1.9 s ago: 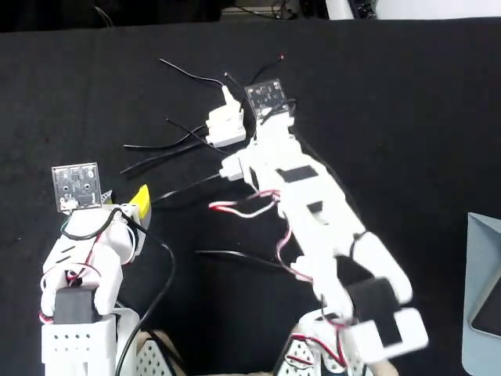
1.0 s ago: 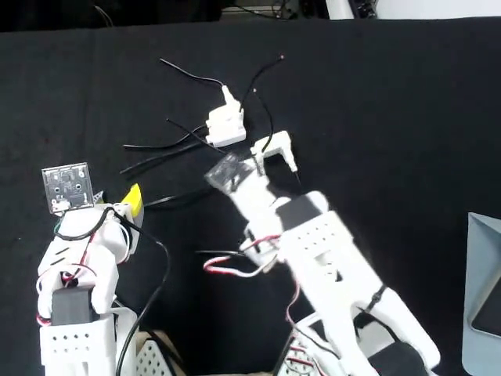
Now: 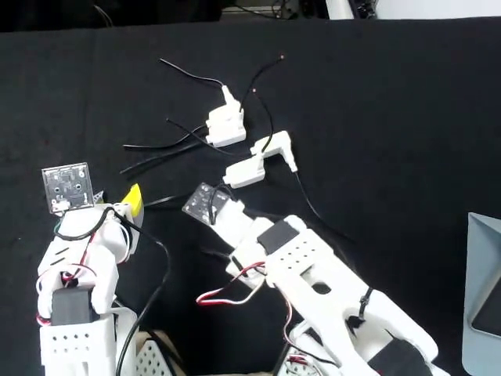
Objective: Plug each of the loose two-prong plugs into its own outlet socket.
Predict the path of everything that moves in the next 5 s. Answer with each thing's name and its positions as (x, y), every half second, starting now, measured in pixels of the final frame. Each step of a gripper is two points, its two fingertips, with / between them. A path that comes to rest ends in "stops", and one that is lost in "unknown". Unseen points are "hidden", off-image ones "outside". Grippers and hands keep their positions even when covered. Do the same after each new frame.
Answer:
white two-prong plug with black cord: hidden hidden (102, 289) (102, 289) (102, 289) (102, 289) (102, 289) (102, 289) (107, 280) (122, 258) (167, 196)
left gripper: (137, 185)/(103, 192) (122, 182)/(88, 192) (95, 183)/(64, 199) (95, 204)/(63, 219) (116, 241)/(73, 246) (137, 278)/(83, 273) (129, 270)/(72, 278) (123, 269)/(81, 281) (122, 265)/(92, 276) (132, 247)/(110, 257) (180, 184)/(160, 188)
right gripper: (239, 261)/(250, 248) (210, 247)/(218, 236) (178, 241)/(186, 228) (184, 232)/(197, 218) (216, 222)/(232, 211) (249, 212)/(267, 204) (255, 210)/(274, 202) (255, 210)/(274, 202) (255, 210)/(274, 202) (261, 208)/(280, 201) (291, 196)/(312, 193)

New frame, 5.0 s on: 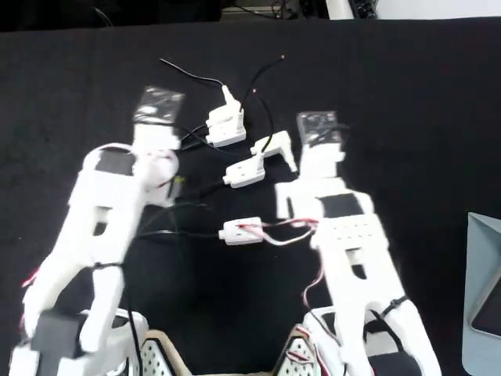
white two-prong plug with black cord: (167, 196) (213, 195) (213, 195) (210, 195) (208, 195) (205, 194) (183, 192) (171, 191) (168, 192) (164, 192) (157, 190)
left gripper: (180, 184)/(160, 188) (237, 196)/(200, 182) (155, 185)/(114, 183) (139, 199)/(102, 200) (123, 214)/(90, 218) (106, 228)/(78, 235) stops
right gripper: (291, 196)/(312, 193) (335, 183)/(356, 183) (294, 192)/(314, 186) (265, 202)/(279, 190) (237, 212)/(244, 193) (208, 222)/(209, 196) (186, 214)/(187, 199) (175, 208)/(175, 196) (170, 207)/(171, 195) (164, 207)/(165, 194) (157, 207)/(158, 193)

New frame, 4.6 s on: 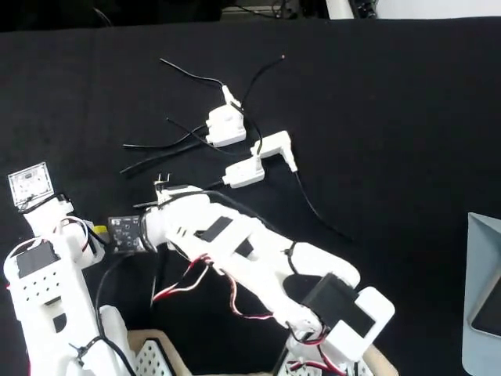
white two-prong plug with black cord: (163, 192) (155, 190) (148, 187) (134, 193) (134, 193) (134, 193) (135, 190) (145, 189) (160, 192) (175, 197) (190, 201)
left gripper: (107, 229)/(79, 236) (107, 229)/(79, 236) (107, 229)/(79, 236) (107, 230)/(79, 237) (107, 230)/(79, 237) (99, 207)/(67, 215) (130, 182)/(93, 193) (161, 176)/(122, 183) (181, 182)/(142, 180) (187, 186)/(149, 179) (194, 191)/(157, 178)
right gripper: (163, 207)/(164, 193) (155, 206)/(157, 193) (148, 206)/(149, 192) (139, 214)/(138, 197) (153, 222)/(152, 200) (200, 206)/(211, 188) (236, 174)/(254, 163) (245, 168)/(263, 157) (252, 163)/(271, 154) (265, 156)/(284, 149) (277, 149)/(298, 144)

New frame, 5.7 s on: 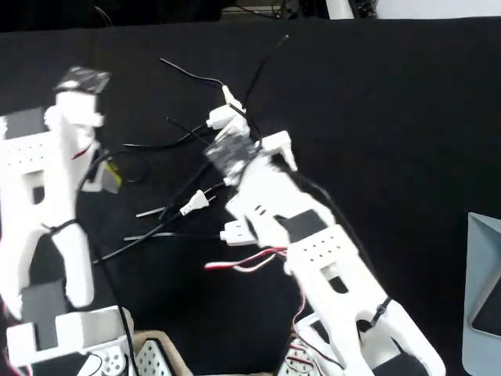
white two-prong plug with black cord: (196, 203) (196, 203) hidden hidden hidden hidden (196, 203) (202, 200) (207, 196) (203, 195) (200, 194)
left gripper: (121, 183)/(83, 175) (115, 212)/(80, 217) (114, 216)/(80, 224) (114, 218)/(80, 225) (114, 218)/(80, 226) (114, 218)/(80, 226) (114, 218)/(80, 226) (114, 218)/(80, 226) (118, 215)/(83, 222) (134, 199)/(100, 202) (151, 183)/(117, 183)
right gripper: (232, 204)/(248, 190) (199, 233)/(207, 211) (186, 220)/(196, 198) (182, 212)/(192, 194) (185, 209)/(194, 195) (190, 209)/(199, 197) (195, 209)/(203, 198) (202, 206)/(211, 195) (206, 203)/(216, 193) (201, 202)/(212, 193) (195, 200)/(209, 193)

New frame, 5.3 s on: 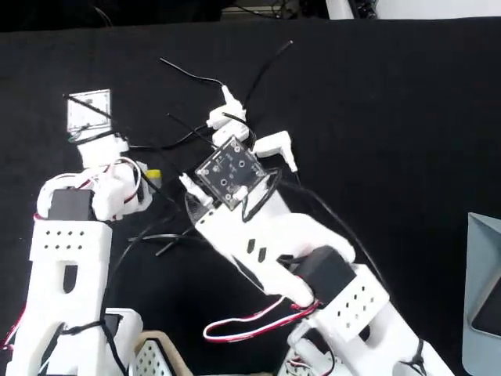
white two-prong plug with black cord: (198, 193) (197, 192) (200, 200) (212, 202) (288, 168) (319, 158) (338, 154) (338, 154) (321, 162) (279, 185) (261, 197)
white outlet block with black cord: hidden hidden hidden hidden (246, 236) (246, 236) (246, 236) (247, 220) (246, 214) stops
left gripper: (160, 173)/(128, 172) (183, 174)/(149, 171) (191, 184)/(161, 178) (195, 191)/(167, 184) (192, 219)/(166, 204) (219, 235)/(193, 219) (254, 249)/(228, 232) (248, 231)/(231, 221) (250, 217)/(224, 206) (212, 211)/(180, 201) (187, 220)/(156, 214)
right gripper: (192, 199)/(207, 193) (191, 199)/(205, 193) (194, 206)/(208, 199) (207, 207)/(220, 200) (280, 170)/(294, 167) (311, 159)/(324, 158) (330, 155)/(344, 156) (330, 154)/(344, 155) (313, 163)/(327, 163) (272, 188)/(286, 184) (255, 200)/(268, 195)

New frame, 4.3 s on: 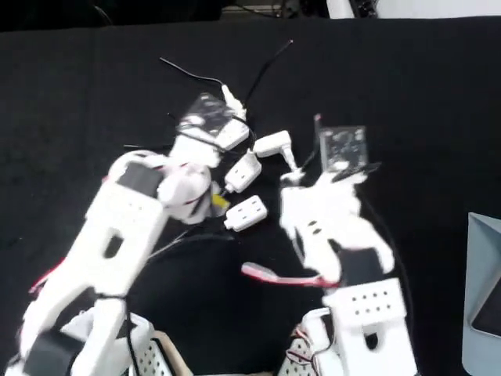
white two-prong plug with black cord: (291, 178) (261, 196) (259, 200) (253, 205) (253, 205) (253, 206) (254, 206) (254, 206) (252, 205) (252, 206) (252, 209)
left gripper: (228, 205)/(196, 193) (187, 219)/(156, 212) (187, 222)/(156, 217) stops
right gripper: (283, 180)/(297, 177) (256, 199)/(269, 194) (254, 202)/(266, 197) (247, 208)/(260, 202) (247, 208)/(260, 202) (248, 209)/(260, 202) (248, 210)/(260, 203) (247, 210)/(260, 203) (247, 208)/(260, 201) (248, 209)/(260, 202) (248, 213)/(261, 205)

